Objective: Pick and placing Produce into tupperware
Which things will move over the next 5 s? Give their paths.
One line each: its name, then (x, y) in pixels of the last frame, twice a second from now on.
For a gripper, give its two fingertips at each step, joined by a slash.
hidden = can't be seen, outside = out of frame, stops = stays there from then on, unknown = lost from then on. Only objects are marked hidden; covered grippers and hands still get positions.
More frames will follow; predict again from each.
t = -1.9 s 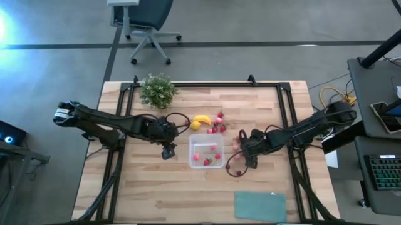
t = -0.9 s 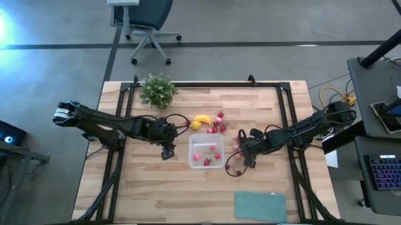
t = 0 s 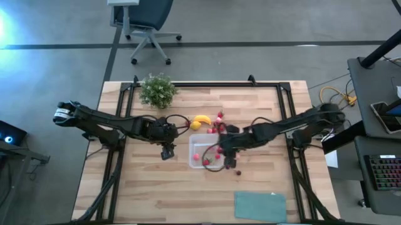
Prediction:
leafy pink strawberry: (220, 150) (206, 151) (197, 147) stops
robot's left gripper: (175, 136)/(177, 145) (174, 134)/(176, 143) (176, 133)/(177, 143) (186, 121)/(186, 129) (189, 120)/(190, 128) (187, 117)/(188, 125) (179, 113)/(185, 118) (188, 114)/(187, 122) (189, 118)/(186, 125) stops
robot's right gripper: (220, 153)/(221, 148) (215, 156)/(218, 147) (232, 164)/(237, 155) (237, 159)/(244, 151) (243, 154)/(251, 146) (244, 154)/(251, 146) (245, 153)/(252, 146) (253, 148)/(260, 141) stops

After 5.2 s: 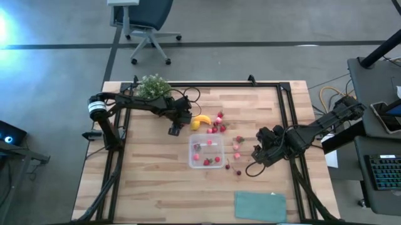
red strawberry: (182, 124) (186, 129) (193, 137) (194, 144) (195, 151) stops
robot's left gripper: (186, 120)/(185, 125) (187, 117)/(186, 121) (195, 135)/(193, 140) (199, 147)/(199, 155) (193, 141)/(193, 151) (190, 136)/(190, 146) (190, 135)/(190, 145) stops
robot's right gripper: (255, 146)/(261, 139) (255, 146)/(261, 139) (255, 146)/(261, 139) (256, 156)/(262, 147) (246, 171)/(249, 160) (239, 178)/(241, 168) (238, 178)/(240, 169) (238, 175)/(240, 169) (238, 175)/(240, 170) (235, 168)/(237, 165) (217, 155)/(219, 150)

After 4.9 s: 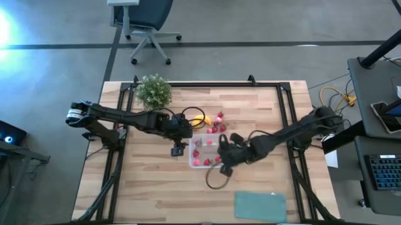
yellow lemon: (195, 125) (195, 125) hidden hidden hidden hidden (195, 124) hidden hidden hidden (203, 145)
robot's left gripper: (189, 133)/(189, 143) (188, 133)/(188, 143) (194, 122)/(194, 132) (194, 115)/(197, 123) (194, 118)/(199, 124) (194, 122)/(199, 129) (196, 121)/(201, 127) (193, 123)/(197, 130) (195, 123)/(198, 128) (199, 122)/(201, 128) (202, 143)/(203, 150)
robot's right gripper: (220, 157)/(221, 153) (221, 156)/(224, 148) (236, 151)/(242, 144) (237, 144)/(244, 137) stops

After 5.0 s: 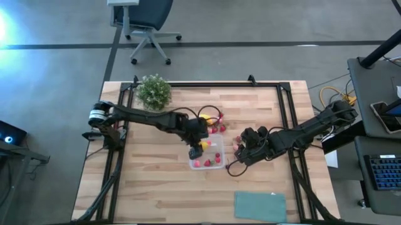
yellow lemon: (203, 145) (209, 151) (210, 152) (212, 152) (215, 150) (216, 150) (216, 150) (216, 150) hidden hidden (216, 150)
pale pink strawberry: hidden hidden (237, 156) (237, 156) hidden hidden hidden hidden hidden hidden (212, 160)
robot's left gripper: (202, 143)/(203, 150) (203, 139)/(204, 151) (198, 129)/(200, 142) (194, 126)/(198, 138) (194, 124)/(198, 136) (194, 125)/(198, 136) (194, 125)/(198, 136) (186, 127)/(189, 138) (179, 122)/(182, 134) (181, 121)/(185, 132) (192, 115)/(196, 125)
robot's right gripper: (238, 144)/(245, 138) (239, 146)/(246, 140) (242, 146)/(248, 140) (241, 153)/(248, 149) (235, 158)/(241, 152) (233, 159)/(238, 154) (237, 157)/(239, 154) (220, 153)/(222, 150) (210, 156)/(214, 149) (218, 149)/(224, 141) (229, 138)/(236, 130)

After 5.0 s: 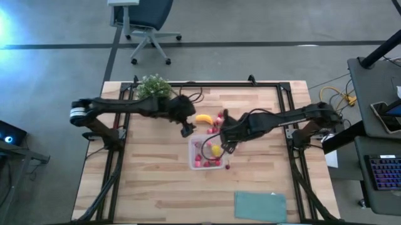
yellow banana: (204, 118) (204, 118) (204, 118) (204, 118) (204, 118) (204, 118) (205, 119) (207, 127) (209, 148) (203, 152) (202, 153)
robot's left gripper: (192, 115)/(196, 125) (201, 112)/(201, 124) (203, 111)/(203, 122) (207, 111)/(207, 122) (205, 114)/(205, 122) (205, 115)/(205, 121) (204, 115)/(204, 119) (206, 126)/(205, 131) (204, 144)/(204, 149) (205, 143)/(205, 152) (204, 129)/(205, 140)
robot's right gripper: (229, 138)/(236, 130) (247, 135)/(256, 128) (255, 136)/(264, 130) (255, 137)/(264, 131) (255, 136)/(264, 130) (254, 136)/(263, 130) (254, 136)/(263, 130) (253, 136)/(262, 130) (252, 137)/(261, 131) (252, 137)/(261, 131) (246, 133)/(255, 127)

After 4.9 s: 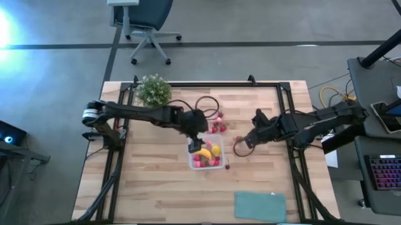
red strawberry: (221, 114) (221, 114) hidden hidden hidden hidden hidden hidden (214, 135) (214, 150) (214, 159)
robot's left gripper: (205, 132)/(206, 142) (198, 120)/(200, 131) (190, 121)/(192, 131) (187, 122)/(190, 132) (187, 121)/(190, 132) (187, 121)/(190, 132) (187, 121)/(190, 132) (187, 121)/(190, 132) (184, 123)/(186, 133) (185, 125)/(187, 136) (205, 114)/(207, 124)
robot's right gripper: (249, 135)/(258, 129) (233, 124)/(241, 120) (218, 114)/(228, 108) (218, 117)/(227, 112) (216, 116)/(224, 112) (218, 116)/(224, 113) (219, 116)/(223, 114) (214, 119)/(218, 116) (213, 151)/(217, 146) (209, 144)/(215, 137) (239, 128)/(247, 121)

